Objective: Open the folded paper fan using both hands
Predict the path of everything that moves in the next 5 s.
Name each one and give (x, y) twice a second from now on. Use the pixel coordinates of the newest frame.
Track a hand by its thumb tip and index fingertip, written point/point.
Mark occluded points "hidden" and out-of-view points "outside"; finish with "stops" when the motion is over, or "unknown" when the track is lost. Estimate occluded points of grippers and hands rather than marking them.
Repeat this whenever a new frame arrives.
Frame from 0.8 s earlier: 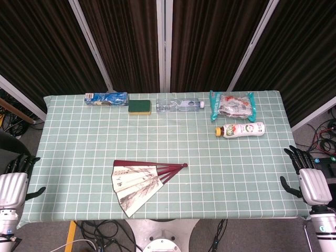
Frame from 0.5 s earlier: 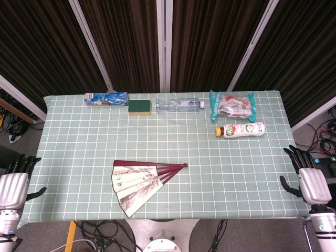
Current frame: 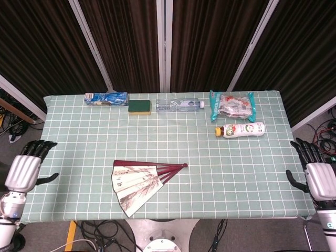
folding paper fan: (141, 183) (141, 183) (141, 183) (141, 183) (141, 183) (141, 183) (135, 176) (124, 161) (134, 157) (143, 156) (143, 155)
left hand: (58, 174)/(57, 143) (107, 168)/(118, 146) (136, 167)/(147, 153) (143, 167)/(152, 156) (146, 169)/(153, 159) (147, 169)/(152, 162) (142, 161)/(143, 156) (132, 149)/(128, 144) (133, 149)/(128, 144) (137, 150)/(130, 146) (139, 152)/(132, 148)
right hand: (287, 170)/(290, 141) (289, 168)/(292, 139) (290, 168)/(294, 139) (291, 169)/(295, 140) (292, 169)/(296, 141) (293, 170)/(298, 141) (291, 170)/(294, 141) (271, 174)/(270, 146) (225, 167)/(219, 141) (187, 161)/(178, 137) (176, 155)/(168, 138)

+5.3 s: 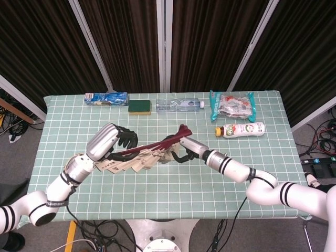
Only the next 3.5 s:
folding paper fan: (143, 154) (150, 149) (155, 139) (156, 137) (157, 139) (153, 149) (156, 154) (159, 155)
left hand: (140, 152)/(133, 149) (133, 150)/(127, 146) (124, 150)/(122, 145) (120, 153)/(121, 148) (121, 159)/(126, 151) (126, 172)/(133, 158) (125, 184)/(143, 160) (133, 185)/(146, 152)
right hand: (172, 152)/(163, 140) (183, 141)/(175, 132) (199, 127)/(193, 123) (204, 130)/(200, 124) (209, 139)/(205, 131) (212, 152)/(203, 138) (215, 160)/(204, 138) (228, 159)/(222, 132)

